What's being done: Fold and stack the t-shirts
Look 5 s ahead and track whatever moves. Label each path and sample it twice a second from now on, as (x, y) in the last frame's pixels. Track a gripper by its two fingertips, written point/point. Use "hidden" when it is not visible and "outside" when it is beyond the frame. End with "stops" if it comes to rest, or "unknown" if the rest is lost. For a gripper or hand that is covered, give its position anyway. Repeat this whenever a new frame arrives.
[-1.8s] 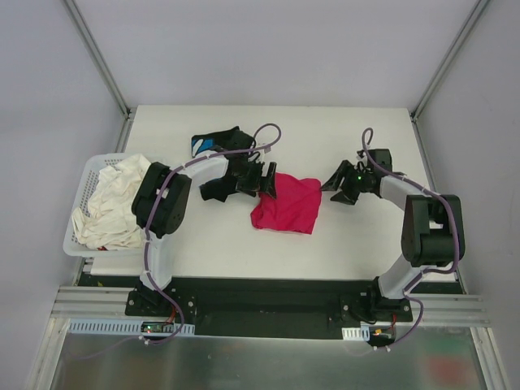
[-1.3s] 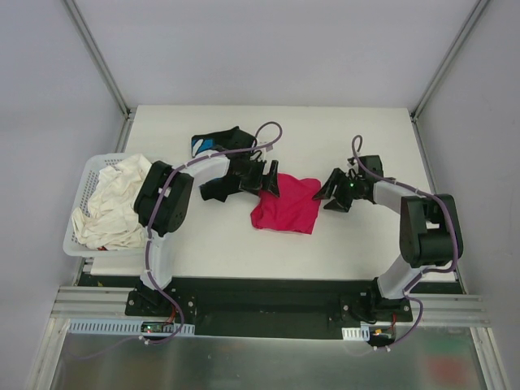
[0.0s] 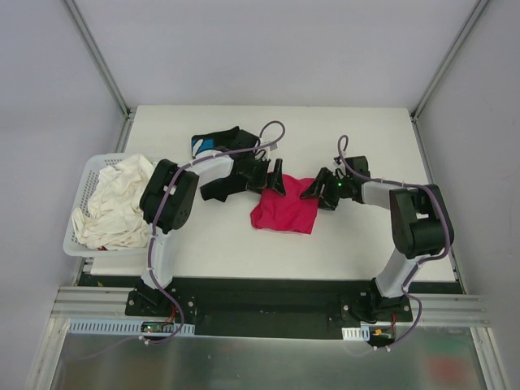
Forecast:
red folded t-shirt: (287, 205) (285, 204) (283, 203) (276, 195) (263, 179) (254, 166) (241, 159) (235, 163) (230, 167) (233, 171) (239, 174)
black t-shirt with blue print: (225, 163) (225, 163) (225, 163) (225, 163) (225, 163) (225, 163) (225, 163) (228, 163) (231, 162) (237, 164) (243, 168)
robot's left gripper: (268, 193)/(286, 193) (272, 195)/(282, 195) (277, 196)/(279, 196) (271, 185)/(273, 185) (259, 169)/(261, 169) (247, 159)/(250, 158) (234, 146)/(237, 146) (217, 152)/(220, 152) (215, 164)/(217, 164) (220, 158)/(222, 158) (223, 160)/(225, 160)
robot's right gripper: (301, 197)/(310, 205) (299, 200)/(304, 204) (300, 202)/(302, 204) (288, 188)/(290, 189) (279, 177)/(281, 178) (263, 155)/(266, 156) (256, 154)/(258, 155) (234, 155)/(236, 156) (240, 160)/(242, 161) (246, 160)/(248, 161) (252, 166)/(254, 167)

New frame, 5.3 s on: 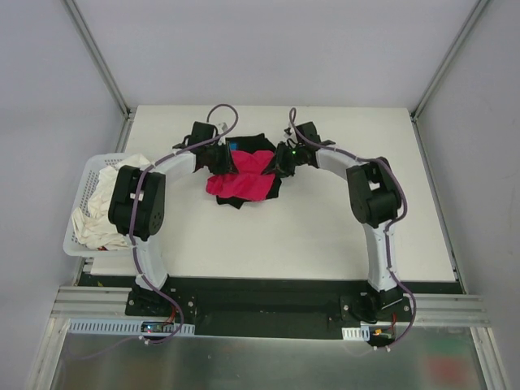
red folded t-shirt: (244, 176) (250, 176) (256, 176) (258, 173) (258, 169) stops
black t-shirt with blue print: (248, 171) (253, 174) (258, 177) stops
robot's left gripper: (232, 171)/(235, 171) (249, 184)/(251, 184) (245, 174)/(247, 174) (243, 161)/(246, 161) (241, 155)/(244, 156) (242, 157)/(244, 157) (243, 160)/(246, 160) (227, 158)/(246, 158) (220, 154)/(245, 154) (218, 145)/(244, 145) (242, 141)/(266, 144)
robot's right gripper: (264, 175)/(266, 176) (280, 189)/(282, 190) (277, 179)/(279, 180) (277, 167)/(279, 167) (275, 159)/(277, 160) (276, 161)/(278, 162) (276, 164)/(278, 165) (278, 161)/(286, 164) (282, 159)/(291, 164) (296, 143)/(309, 148) (306, 160)/(306, 160)

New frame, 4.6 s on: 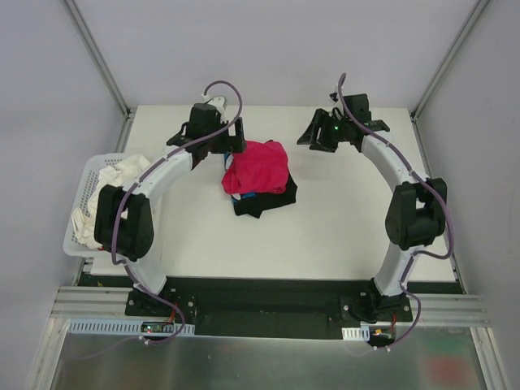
red folded t-shirt: (258, 169) (258, 169) (256, 169) (253, 168) (249, 168) (249, 168) (249, 168) (249, 168) (245, 164) (228, 148) (214, 140)
black t-shirt with blue print: (260, 179) (260, 179) (259, 179) (257, 179) (253, 178) (253, 178) (253, 178) (253, 178) (249, 175) (232, 159) (219, 152)
robot's left gripper: (220, 144)/(246, 145) (244, 144)/(267, 147) (248, 154)/(269, 157) (238, 157)/(261, 159) (230, 159)/(253, 160) (239, 138)/(263, 143) (247, 164)/(269, 168) (249, 177)/(270, 180) (246, 174)/(267, 173) (228, 156)/(250, 152) (190, 138)/(211, 129)
robot's right gripper: (299, 143)/(310, 148) (306, 160)/(306, 160) (311, 162)/(311, 162) (309, 166)/(316, 170) (311, 166)/(320, 170) (312, 176)/(321, 180) (312, 174)/(321, 179) (313, 167)/(322, 172) (328, 157)/(337, 163) (335, 155)/(344, 161) (333, 162)/(342, 169)

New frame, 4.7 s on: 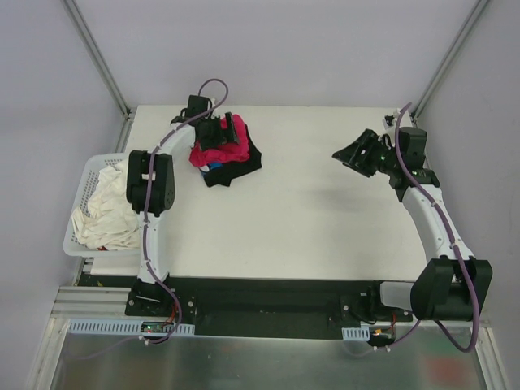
red folded t-shirt: (221, 142) (209, 139) (197, 136) (192, 135) (191, 135) (188, 134) (182, 132) (163, 127) (150, 124) stops
black t-shirt with blue print: (226, 153) (214, 151) (202, 149) (197, 148) (197, 148) (195, 147) (190, 144) (171, 138) (158, 134) stops
robot's left gripper: (217, 148)/(238, 142) (179, 137)/(200, 127) (182, 139)/(203, 130) (232, 130)/(256, 128) (234, 160)/(256, 157) (233, 160)/(255, 156) (221, 153)/(242, 146) (194, 148)/(215, 139) (185, 148)/(206, 139) (235, 136)/(257, 137) (216, 169)/(242, 172)
robot's right gripper: (334, 155)/(344, 161) (332, 165)/(342, 172) (332, 166)/(342, 173) (331, 167)/(341, 174) (331, 167)/(341, 174) (331, 167)/(341, 175) (337, 170)/(347, 177) (338, 170)/(348, 178) (338, 168)/(349, 176) (330, 175)/(343, 183) (326, 179)/(342, 186)

